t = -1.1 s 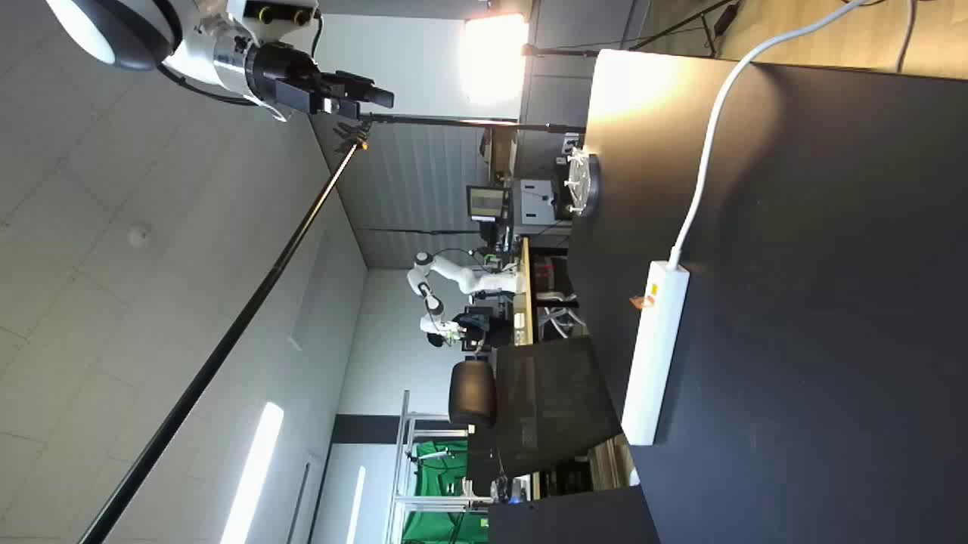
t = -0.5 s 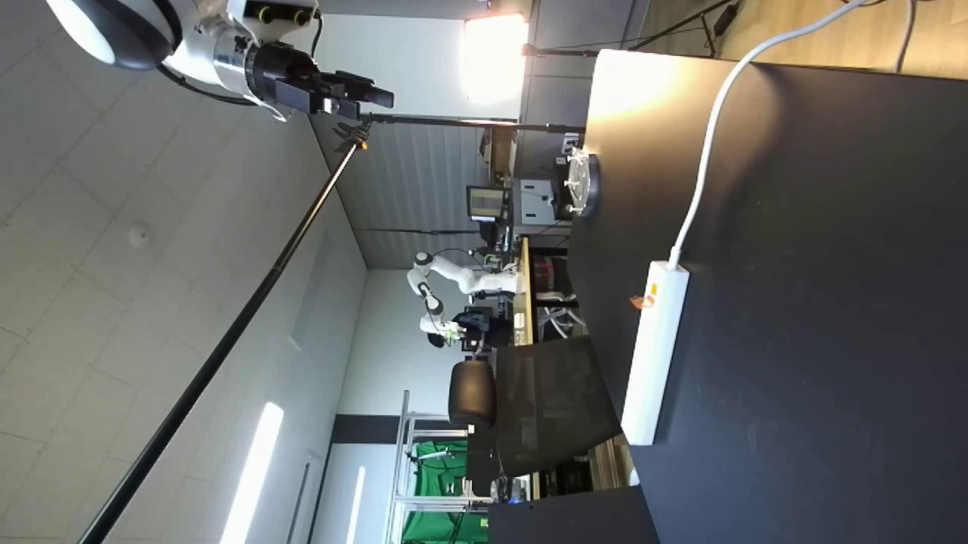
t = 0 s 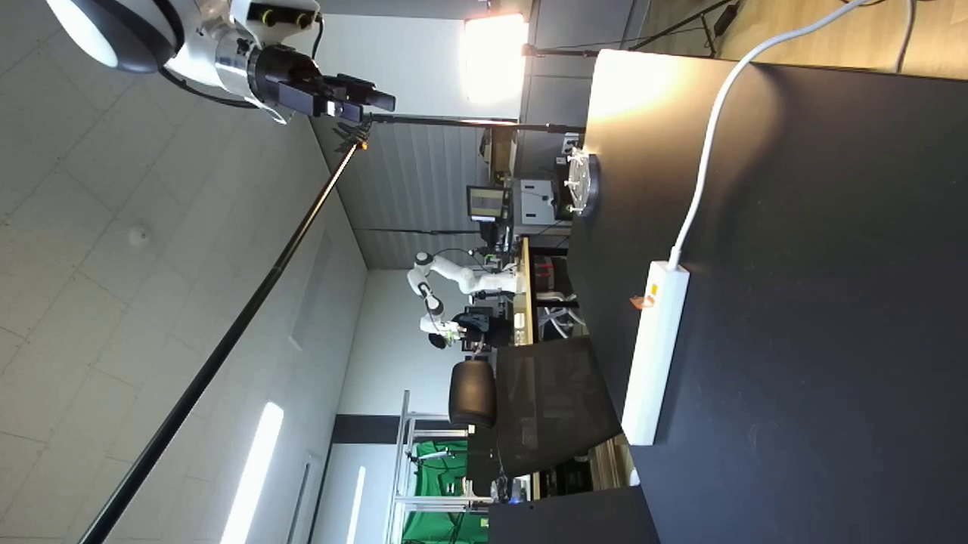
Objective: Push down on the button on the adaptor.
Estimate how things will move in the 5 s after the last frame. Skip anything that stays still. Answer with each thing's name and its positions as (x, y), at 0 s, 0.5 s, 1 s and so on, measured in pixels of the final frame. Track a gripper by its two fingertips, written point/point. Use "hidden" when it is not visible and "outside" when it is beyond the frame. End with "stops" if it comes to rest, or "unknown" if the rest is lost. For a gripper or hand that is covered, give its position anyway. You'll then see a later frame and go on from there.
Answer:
black robot gripper: (393, 103)/(375, 88) (440, 184)/(446, 170) (462, 199)/(467, 188) (482, 209)/(485, 201) (502, 219)/(502, 215) (522, 233)/(522, 228) (542, 246)/(542, 242) (571, 259)/(571, 255) (613, 269)/(613, 266) (641, 282)/(641, 279) (654, 291)/(653, 288)

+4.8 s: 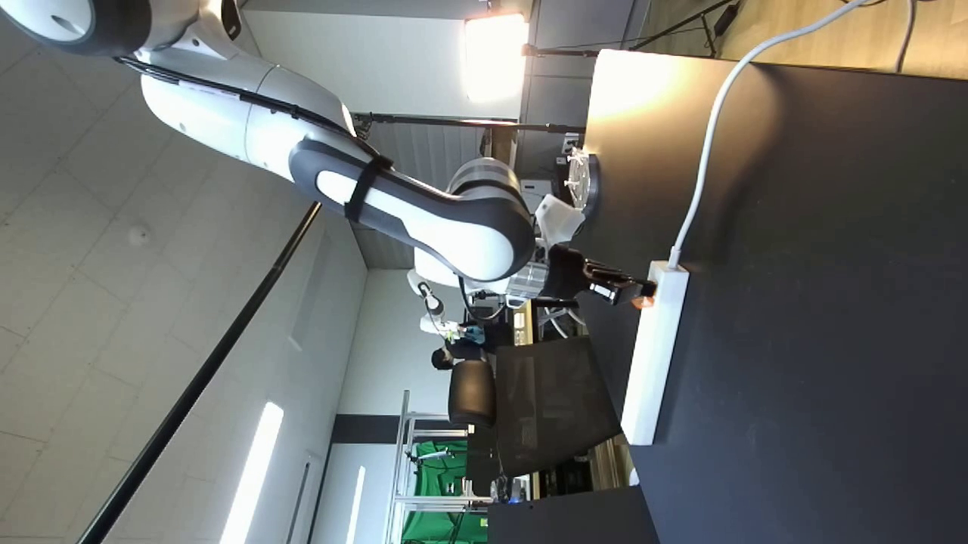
white power strip: (655, 352) (655, 352) (655, 352) (655, 352) (655, 352) (655, 352) (653, 352) (652, 351) (648, 351) (632, 351) (656, 346)
black robot gripper: (655, 290)/(653, 287) (654, 291)/(652, 288) (656, 290)/(655, 287) (656, 291)/(654, 288) (655, 291)/(654, 288) (655, 292)/(653, 289) (655, 292)/(653, 289) (652, 293)/(651, 289) (644, 294)/(643, 290) (606, 300)/(605, 296) (594, 307)/(594, 302)

